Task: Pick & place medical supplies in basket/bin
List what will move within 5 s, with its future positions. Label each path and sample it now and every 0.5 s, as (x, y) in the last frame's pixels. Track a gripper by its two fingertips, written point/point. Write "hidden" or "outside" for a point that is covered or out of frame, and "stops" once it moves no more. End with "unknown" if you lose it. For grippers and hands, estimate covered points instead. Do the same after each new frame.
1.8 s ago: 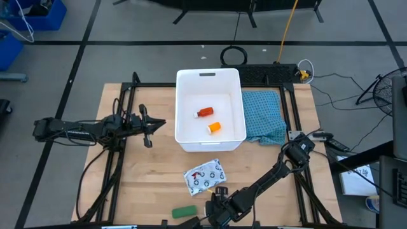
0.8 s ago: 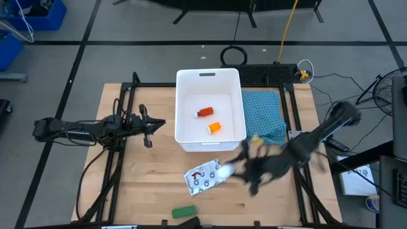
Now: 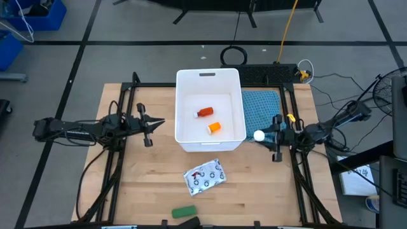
white pill bottle: (259, 135) (242, 112) (222, 101) (211, 107) (210, 105) (210, 105) hidden hidden hidden hidden (217, 99)
red medicine bottle: (204, 113) (204, 113) (204, 113) (204, 113) (204, 113) (204, 113) (204, 113) (200, 118) (196, 123) stops
robot's right gripper: (256, 140)/(256, 132) (241, 116)/(243, 108) (221, 94)/(221, 87) (214, 110)/(212, 103) (212, 107)/(211, 101) (209, 109)/(209, 103) (214, 110)/(214, 105) (214, 112)/(214, 107) (212, 113)/(213, 104) (209, 107)/(211, 95) (230, 109)/(229, 107)

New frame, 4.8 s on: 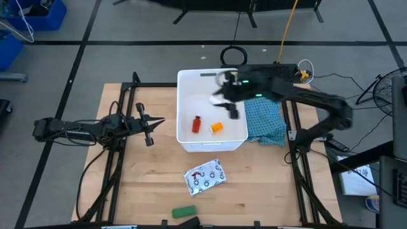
white patterned pouch: (205, 177) (205, 177) (205, 177) (205, 177) (205, 177) (205, 177) (205, 177) (205, 177) (205, 177) (203, 178) (197, 180)
robot's left gripper: (165, 118)/(165, 120) (165, 119)/(166, 121) (165, 119)/(166, 121) (165, 119)/(166, 120) (164, 115)/(164, 117) (181, 134)/(182, 136) (191, 163)/(192, 168) (189, 161)/(193, 175) (193, 159)/(197, 171) (194, 162)/(197, 173) (192, 173)/(192, 173)
robot's right gripper: (213, 103)/(213, 94) (249, 118)/(249, 118) (254, 134)/(254, 134) (252, 131)/(252, 131) (252, 135)/(252, 135) stops

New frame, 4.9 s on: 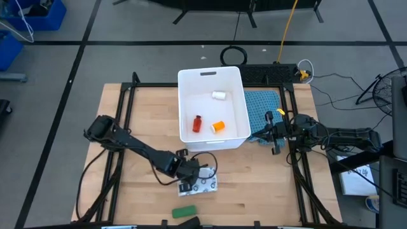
white patterned pouch: (198, 181) (190, 179) (167, 174) (153, 142) (169, 117) (209, 100) (213, 107) (208, 109) stops
robot's left gripper: (192, 171)/(192, 172) (183, 167)/(183, 167) (162, 158)/(162, 158) (149, 131)/(149, 131) (164, 100)/(164, 100) (207, 84)/(207, 84) (208, 99)/(208, 99) (207, 99)/(208, 102) (203, 95)/(204, 103) (176, 110)/(177, 110) (169, 111)/(169, 111)

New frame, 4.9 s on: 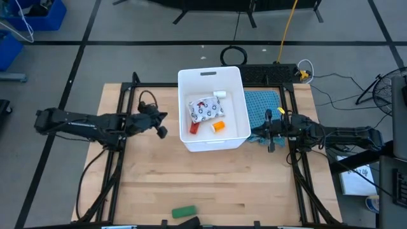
robot's left gripper: (168, 113)/(168, 113) (177, 113)/(177, 113) (172, 120)/(172, 120) (170, 142)/(170, 142) (166, 147)/(166, 147) (175, 170)/(175, 170) (185, 195)/(185, 197) (185, 204)/(186, 220) (182, 202)/(183, 218) (183, 203)/(183, 219) (184, 210)/(184, 212)

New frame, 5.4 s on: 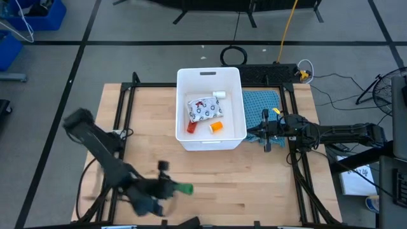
green bandage roll: (182, 188) (156, 141) (166, 113) (193, 108) (214, 121) (212, 129) (214, 133) (215, 138) stops
robot's left gripper: (182, 186)/(182, 189) (161, 142)/(161, 145) (160, 120)/(161, 122) (202, 105)/(203, 107) (212, 124)/(213, 126) (210, 129)/(211, 133) (211, 121)/(214, 133) (200, 122)/(200, 129) (176, 139)/(176, 139) (173, 153)/(173, 153) (170, 153)/(170, 153)

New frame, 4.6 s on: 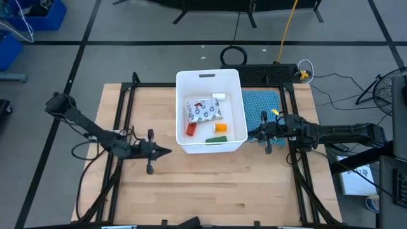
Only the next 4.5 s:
black bandage roll: (189, 225) (189, 225) (189, 225) (189, 225) hidden hidden hidden (193, 217) (185, 200) (175, 169)
robot's left gripper: (172, 152)/(172, 152) (170, 155)/(170, 155) (171, 154)/(171, 154) (184, 187)/(184, 187) (190, 214)/(189, 226) (187, 213)/outside (187, 218)/outside (186, 213)/(186, 224) (183, 207)/(183, 210) (174, 172)/(173, 175)

